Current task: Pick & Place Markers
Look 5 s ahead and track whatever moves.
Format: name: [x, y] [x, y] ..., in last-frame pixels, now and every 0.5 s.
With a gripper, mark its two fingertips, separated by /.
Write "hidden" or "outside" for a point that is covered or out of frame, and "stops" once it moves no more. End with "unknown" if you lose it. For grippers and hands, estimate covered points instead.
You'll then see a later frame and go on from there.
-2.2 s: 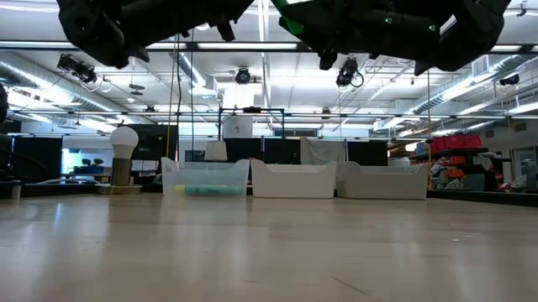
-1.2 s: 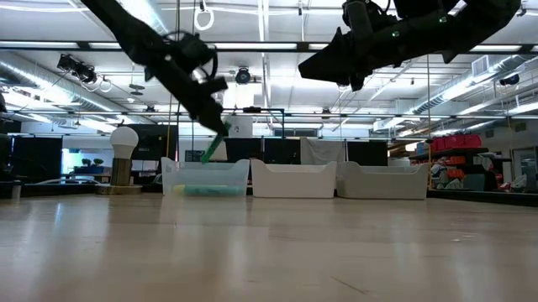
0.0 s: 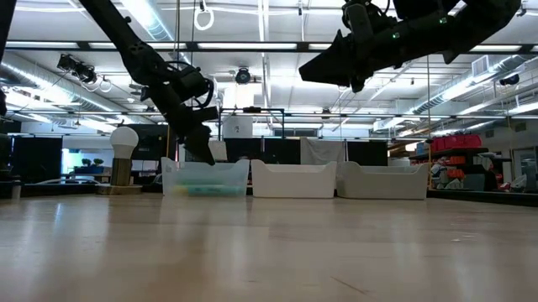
robot's left gripper: [209, 162]/[213, 164] [209, 160]/[211, 160] [211, 178]/[211, 178] [220, 170]/[220, 170] [212, 170]/[212, 170] [218, 177]/[218, 177] [225, 162]/[225, 162] [225, 168]/[225, 168] [229, 175]/[229, 175] [215, 178]/[215, 178] [213, 175]/[213, 175]

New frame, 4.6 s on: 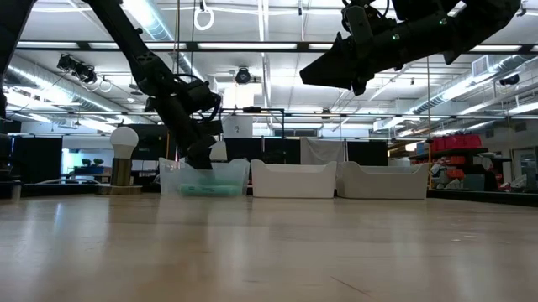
robot's left gripper: [212, 178]/[212, 178] [213, 175]/[213, 175] [213, 179]/[214, 179] [218, 154]/[218, 154] [207, 127]/[207, 127] [207, 132]/[207, 132] [213, 123]/[213, 123] [213, 123]/[213, 122] [214, 121]/[214, 120] [192, 92]/[192, 92] [166, 76]/[166, 76]
robot's right gripper: [301, 76]/[303, 81] [301, 76]/[303, 81] [301, 76]/[303, 81] [301, 76]/[303, 81] [345, 58]/[344, 60] [411, 50]/[410, 52] [440, 67]/[439, 69] [437, 65]/[437, 65] [441, 68]/[440, 68] stops

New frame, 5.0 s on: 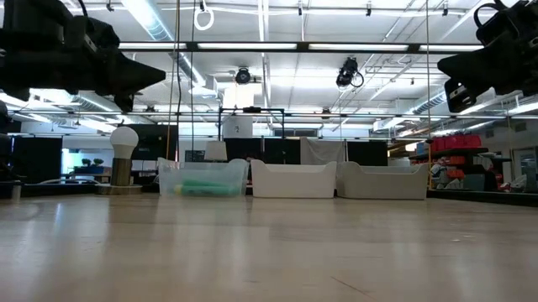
robot's left gripper: [166, 76]/[166, 76] [154, 60]/[154, 60] [141, 71]/[141, 71] [140, 78]/[140, 77] [141, 75]/[141, 75] [130, 65]/[130, 65] [137, 71]/[137, 70] [130, 65]/[130, 65] stops

